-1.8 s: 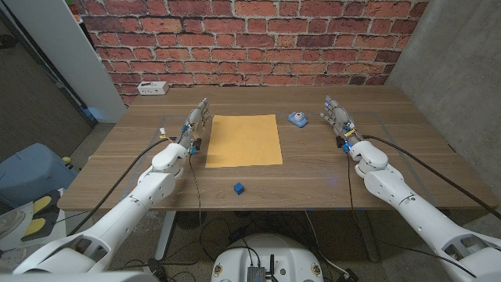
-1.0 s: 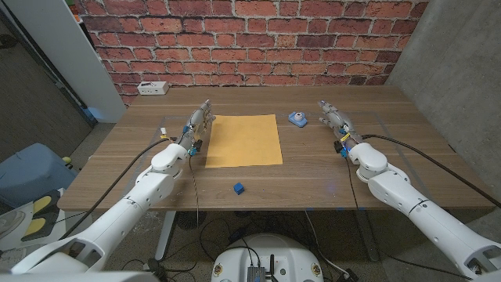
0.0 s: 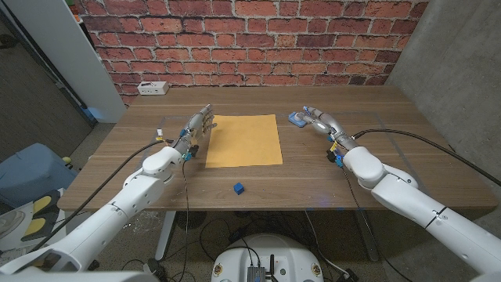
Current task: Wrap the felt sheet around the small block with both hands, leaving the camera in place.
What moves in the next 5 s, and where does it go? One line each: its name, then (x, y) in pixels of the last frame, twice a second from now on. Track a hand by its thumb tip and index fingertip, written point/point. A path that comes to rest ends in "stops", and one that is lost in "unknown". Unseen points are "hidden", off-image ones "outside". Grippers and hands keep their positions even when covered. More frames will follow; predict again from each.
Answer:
right robot hand: (296, 115)/(304, 108) (291, 124)/(293, 113) (280, 128)/(284, 116) (268, 133)/(274, 119) (256, 141)/(259, 125) (247, 148)/(250, 133) (242, 157)/(245, 141) (242, 167)/(242, 150) (243, 177)/(239, 159) (243, 186)/(236, 167) (242, 190)/(231, 173)

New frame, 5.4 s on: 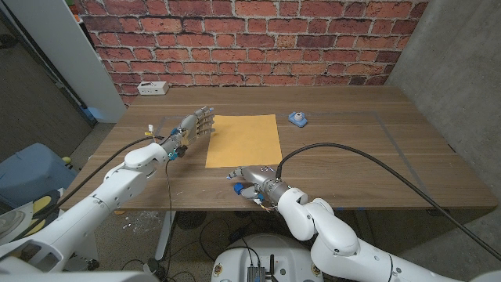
small blue block: (239, 188) (239, 188) (238, 188) (239, 181) (238, 168) (237, 154) (236, 144) (237, 136) (239, 135) (242, 137) (244, 139)
left robot hand: (213, 109)/(207, 107) (211, 109)/(206, 107) (210, 110)/(204, 108) (210, 110)/(203, 108) (207, 109)/(201, 107) (207, 109)/(200, 106) (206, 107)/(199, 104) (206, 105)/(199, 102) (207, 103)/(200, 101) stops
right robot hand: (240, 192)/(228, 178) (239, 192)/(226, 183) (240, 191)/(231, 190) (240, 183)/(232, 183) (240, 172)/(231, 171) (240, 157)/(231, 157) (239, 147)/(230, 147) (240, 139)/(231, 138) (242, 136)/(234, 136) (245, 138)/(237, 138) (247, 140)/(240, 139)

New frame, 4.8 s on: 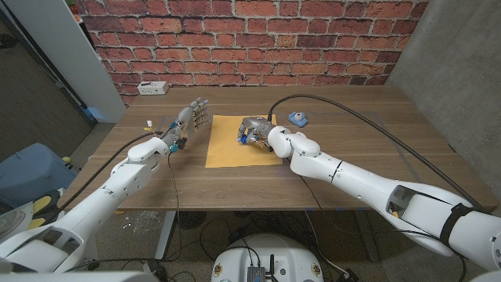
yellow felt sheet: (244, 141) (244, 141) (244, 141) (244, 141) (244, 141) (244, 141) (244, 141) (244, 141) (240, 140) (234, 144) (233, 145)
left robot hand: (207, 101)/(200, 98) (209, 102)/(202, 99) (210, 103)/(204, 100) (212, 105)/(207, 102) (217, 115)/(215, 111) (221, 125)/(218, 117) (217, 139)/(218, 127) (212, 149)/(216, 135) (210, 151)/(214, 137) (210, 152)/(213, 138) (214, 155)/(214, 139)
right robot hand: (247, 139)/(239, 140) (249, 141)/(241, 137) (250, 143)/(243, 134) (253, 146)/(247, 133) (259, 153)/(254, 138) (265, 159)/(261, 143) (269, 164)/(265, 147) (272, 164)/(267, 149) (270, 157)/(266, 150) (271, 152)/(264, 150) (269, 151)/(264, 149)

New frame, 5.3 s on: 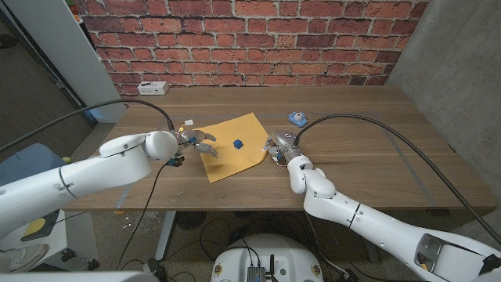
small blue block: (238, 144) (237, 143) (237, 141) (236, 139) (236, 138) (237, 137) (237, 136) stops
yellow felt sheet: (233, 146) (232, 145) (231, 144) (231, 143) (230, 142) (230, 141) (230, 139) (230, 138) (229, 137) stops
left robot hand: (217, 156)/(215, 140) (224, 159)/(220, 140) (230, 164)/(225, 144) (227, 168)/(224, 149) (223, 169)/(219, 153) (229, 166)/(219, 152) (235, 163)/(218, 152) (239, 160)/(217, 151) (234, 158)/(213, 147) (230, 156)/(210, 144) (226, 153)/(205, 141)
right robot hand: (268, 150)/(264, 149) (267, 147)/(264, 148) (266, 144)/(263, 146) (264, 141)/(262, 142) (264, 137)/(261, 137) (263, 135)/(261, 135) (263, 133)/(260, 132) (262, 131)/(259, 130) (262, 130)/(259, 128) stops

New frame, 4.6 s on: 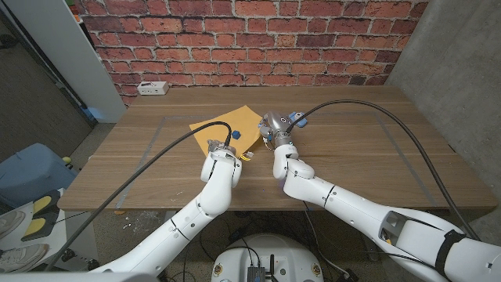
yellow felt sheet: (229, 136) (227, 135) (229, 136) (236, 136) (238, 136) (240, 136) (240, 136) (237, 136) (232, 137) (228, 139) (229, 141)
left robot hand: (229, 155)/(209, 143) (225, 152)/(204, 140) (229, 150)/(207, 142) (234, 149)/(222, 134) (231, 148)/(222, 132) (229, 147)/(222, 131) (225, 146)/(218, 130) (221, 145)/(214, 134) (216, 144)/(210, 144) (211, 143)/(207, 154) (212, 142)/(208, 154)
right robot hand: (262, 129)/(259, 125) (262, 128)/(260, 124) (267, 128)/(265, 123) (274, 128)/(272, 122) (276, 128)/(274, 122) (278, 128)/(276, 122) (277, 127)/(275, 120) (273, 123)/(271, 117) (267, 119)/(266, 113) (261, 114)/(261, 110) (264, 115)/(263, 110)

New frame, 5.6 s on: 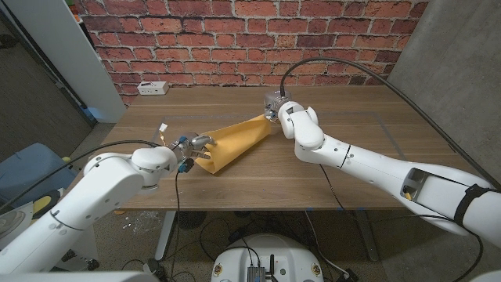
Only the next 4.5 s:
left robot hand: (214, 142)/(210, 154) (208, 149)/(206, 161) (204, 153)/(201, 166) (199, 152)/(199, 165) (196, 151)/(198, 164) (196, 150)/(197, 163) (196, 149)/(197, 162) (196, 148)/(197, 162) stops
right robot hand: (266, 115)/(265, 110) (258, 119)/(257, 114) (250, 119)/(248, 114) (242, 115)/(243, 108) (240, 115)/(240, 109) (240, 120)/(237, 116) (240, 126)/(234, 123) (240, 132)/(232, 132) (246, 137)/(238, 139) (250, 137)/(243, 139)

